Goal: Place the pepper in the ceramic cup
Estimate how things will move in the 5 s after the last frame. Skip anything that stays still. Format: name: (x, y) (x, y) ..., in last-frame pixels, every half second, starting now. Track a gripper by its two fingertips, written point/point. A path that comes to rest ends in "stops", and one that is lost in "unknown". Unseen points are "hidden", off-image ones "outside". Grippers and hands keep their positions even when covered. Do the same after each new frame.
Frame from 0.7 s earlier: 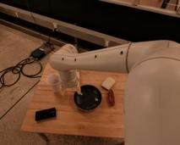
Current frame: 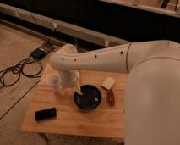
robot's right gripper: (63, 95)/(81, 93) (63, 95)/(81, 93) (63, 95)/(81, 93) (63, 95)/(81, 93) (63, 95)/(81, 93) (76, 96)/(93, 94) (93, 93)/(109, 92) (102, 92)/(117, 92) (103, 93)/(117, 93) (105, 95)/(118, 95) (110, 97)/(114, 97)

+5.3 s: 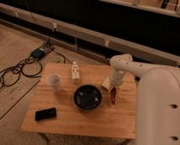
dark red pepper: (113, 95) (101, 86) (89, 77) (78, 73) (68, 72) (59, 72) (56, 74) (53, 76) (54, 78) (54, 81) (54, 81)
robot's right gripper: (113, 93)/(114, 93) (103, 83)/(104, 83) (87, 75)/(88, 74) (75, 69)/(76, 68) (63, 66)/(64, 66) (55, 69)/(56, 68) (47, 70)/(48, 69) (46, 74)/(53, 70) (45, 77)/(57, 69) (45, 76)/(58, 69) (53, 72)/(66, 65)

